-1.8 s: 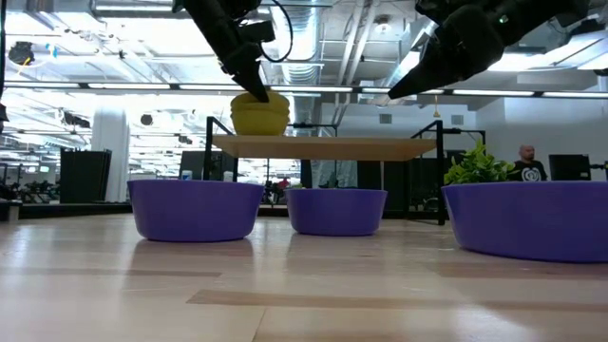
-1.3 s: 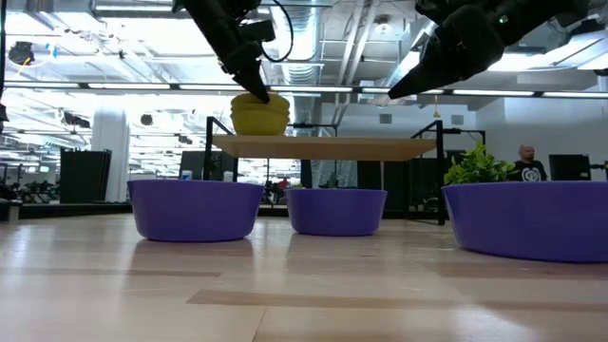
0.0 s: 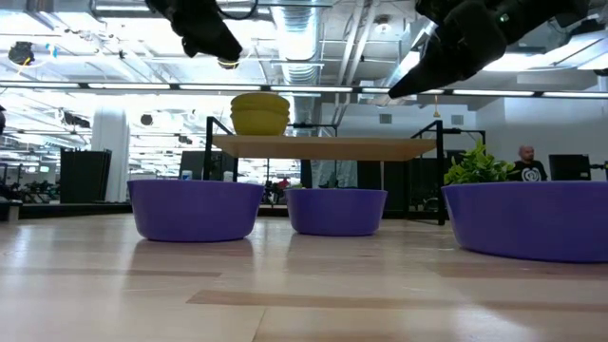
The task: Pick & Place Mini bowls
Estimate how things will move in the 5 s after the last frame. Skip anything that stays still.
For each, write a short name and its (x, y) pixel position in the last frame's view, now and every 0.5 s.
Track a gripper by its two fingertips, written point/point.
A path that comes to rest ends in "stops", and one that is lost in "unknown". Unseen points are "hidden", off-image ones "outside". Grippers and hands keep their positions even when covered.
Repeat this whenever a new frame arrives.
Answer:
robot's left gripper: (237, 57)/(237, 50) (238, 64)/(235, 56) (222, 116)/(215, 111) (215, 138)/(207, 132) (215, 138)/(207, 132) (212, 134)/(203, 127) (214, 129)/(205, 123) (220, 114)/(212, 106) stops
robot's right gripper: (390, 96)/(390, 96) (391, 97)/(391, 97) (411, 104)/(411, 104) (427, 111)/(426, 112) (427, 126)/(425, 128) (369, 140)/(369, 141) (361, 166)/(362, 167) (350, 175)/(352, 176) (346, 182)/(348, 183) (347, 184)/(348, 185) (358, 196)/(358, 196)

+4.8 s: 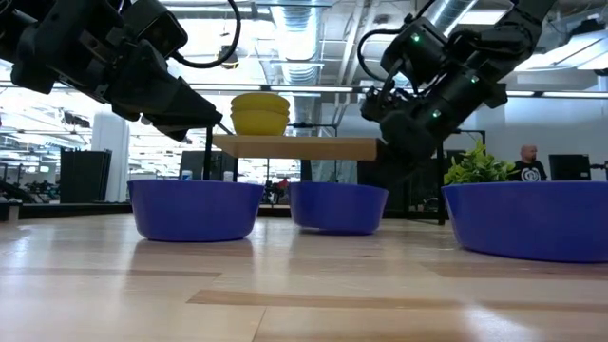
purple bowl: (338, 207) (345, 211) (350, 209) (354, 205) (366, 209) (368, 188) (360, 129) (352, 97) (353, 107) (360, 115) (367, 122)
robot's right gripper: (357, 196)/(358, 196) (359, 196)/(359, 197) (364, 200)/(364, 201) (365, 200)/(365, 202) (366, 202)/(366, 202) (355, 188)/(355, 188) (352, 125)/(352, 125) (357, 98)/(357, 98) (364, 107)/(364, 107) (380, 117)/(380, 117) (385, 121)/(385, 121)

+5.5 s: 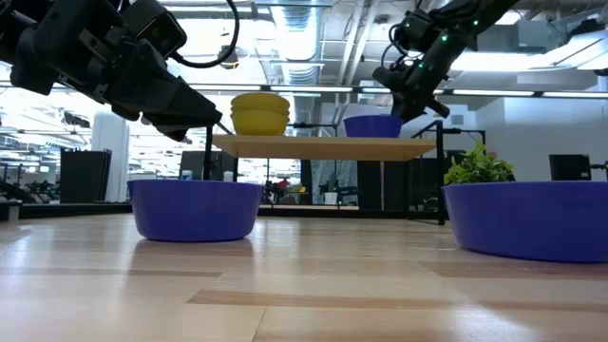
robot's left gripper: (219, 114)/(211, 106) (219, 114)/(211, 106) (220, 113)/(212, 105) (220, 113)/(212, 105) (220, 113)/(212, 104) (220, 112)/(212, 103) (220, 112)/(212, 103) (220, 111)/(212, 103) (204, 125)/(193, 116) (199, 141)/(187, 133) (200, 139)/(188, 130)
robot's right gripper: (389, 131)/(389, 131) (388, 130)/(389, 131) (385, 129)/(390, 131) (383, 123)/(387, 125) (385, 125)/(390, 127) (393, 80)/(397, 83) (413, 28)/(413, 33) (430, 41)/(429, 48) (434, 75)/(431, 82) (440, 143)/(437, 147) (441, 158)/(437, 161)

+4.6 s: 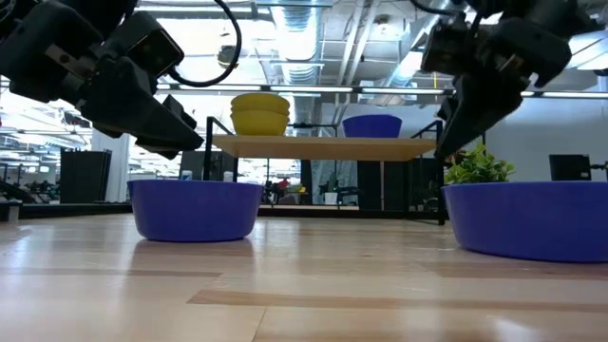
purple bowl: (541, 220) (541, 220) (541, 220) (540, 218) (532, 204) (534, 217) stops
robot's right gripper: (441, 153)/(438, 157) (442, 157)/(438, 160) (477, 146)/(467, 151) (485, 158)/(477, 162) (489, 201)/(480, 203) (490, 209)/(481, 210) (471, 166)/(462, 170) (466, 178)/(459, 180) stops

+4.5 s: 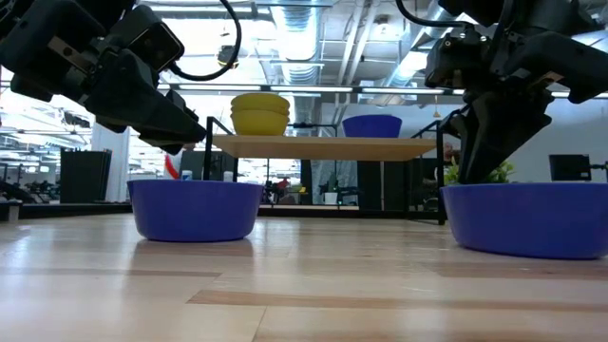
purple bowl: (534, 219) (534, 219) (534, 219) (534, 219) (534, 219) (534, 219) (534, 219) (534, 219) (521, 204) (455, 134) (396, 82)
robot's right gripper: (470, 181)/(464, 183) (470, 180)/(462, 181) (467, 174)/(450, 179) (482, 195)/(461, 197) (481, 209)/(464, 209) (481, 209)/(466, 209) (481, 209)/(467, 210) (478, 210)/(471, 210) (472, 191)/(472, 191) (421, 121)/(421, 121) (382, 84)/(382, 84)

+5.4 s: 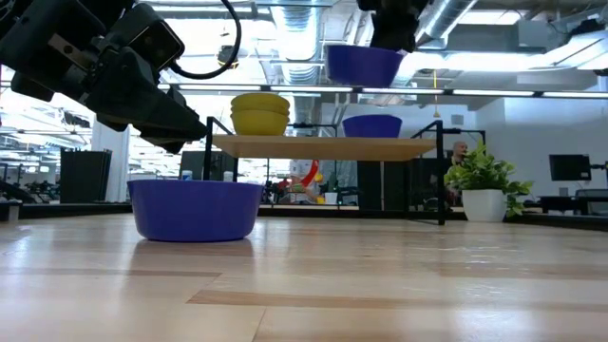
purple bowl: (363, 66) (362, 75) (371, 88) (377, 106) (375, 119) (372, 123) stops
robot's right gripper: (367, 70)/(367, 70) (373, 81)/(373, 81) (387, 94)/(387, 94) (389, 116)/(389, 116) (388, 117)/(389, 118) (380, 113)/(385, 116) (381, 107)/(386, 110) (400, 103)/(403, 102) (409, 105)/(409, 105) (405, 110)/(405, 110) (405, 113)/(405, 113)

